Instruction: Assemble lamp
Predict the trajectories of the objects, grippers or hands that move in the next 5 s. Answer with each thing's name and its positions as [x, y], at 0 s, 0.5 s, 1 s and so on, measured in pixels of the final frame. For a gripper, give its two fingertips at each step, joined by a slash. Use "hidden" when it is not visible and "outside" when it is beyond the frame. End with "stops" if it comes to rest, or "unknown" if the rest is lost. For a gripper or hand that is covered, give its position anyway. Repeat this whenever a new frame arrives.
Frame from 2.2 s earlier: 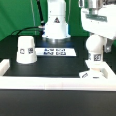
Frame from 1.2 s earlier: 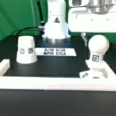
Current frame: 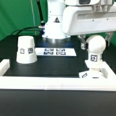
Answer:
white lamp bulb: [96, 49] [96, 49] [96, 49] [96, 49] [99, 49] [100, 49] [95, 49] [95, 49] [97, 49] stops
gripper: [87, 48]/[104, 46] [87, 48]/[104, 46] [87, 46]/[106, 48] [88, 46]/[105, 49] [95, 45]/[106, 49] [100, 44]/[105, 49] [97, 44]/[111, 49] [94, 45]/[114, 48] [88, 46]/[112, 47] [86, 47]/[109, 46] [89, 48]/[106, 46]

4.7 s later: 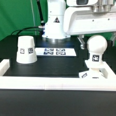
white lamp bulb: [97, 49] [97, 49] [97, 49] [97, 49] [97, 49] [96, 49] [94, 49] [92, 48] stops
white lamp base: [93, 72] [93, 72] [94, 72] [94, 72] [94, 72] [93, 72] [92, 72] [90, 72] stops
gripper: [87, 48]/[108, 46] [89, 48]/[106, 46] [88, 47]/[108, 47] [89, 46]/[107, 48] [90, 46]/[105, 49] [95, 46]/[103, 49] [100, 44]/[103, 48] [101, 38]/[109, 41] [87, 25]/[100, 25] [86, 26]/[103, 26] [67, 22]/[85, 22]

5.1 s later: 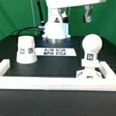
gripper: [67, 23]/[85, 22] [58, 26]/[75, 26] [52, 26]/[68, 26] [34, 31]/[48, 33] [25, 31]/[38, 34] [33, 34]/[45, 37] [33, 34]/[45, 37] [32, 35]/[43, 39] [30, 37]/[41, 40] [25, 38]/[37, 40] [24, 40]/[36, 43]

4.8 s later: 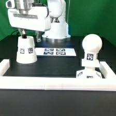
white conical lampshade: [27, 50] [27, 50] [27, 50] [31, 45] [39, 37] [44, 31] [55, 21] [66, 12] [78, 12] [87, 18] [91, 31]
gripper: [25, 39]/[37, 41] [26, 42]/[35, 44] [31, 43]/[31, 44] [34, 42]/[34, 42] [47, 26]/[48, 26] [48, 24]/[49, 24] [62, 11]/[63, 11] [75, 2]/[76, 1] outside [101, 7]/[102, 7] [102, 18]/[103, 18]

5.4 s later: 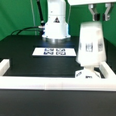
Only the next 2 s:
white conical lampshade: [91, 45] [91, 50] [91, 51] stops
gripper: [99, 20]/[103, 20] [92, 20]/[111, 20] [90, 20]/[113, 20] stops

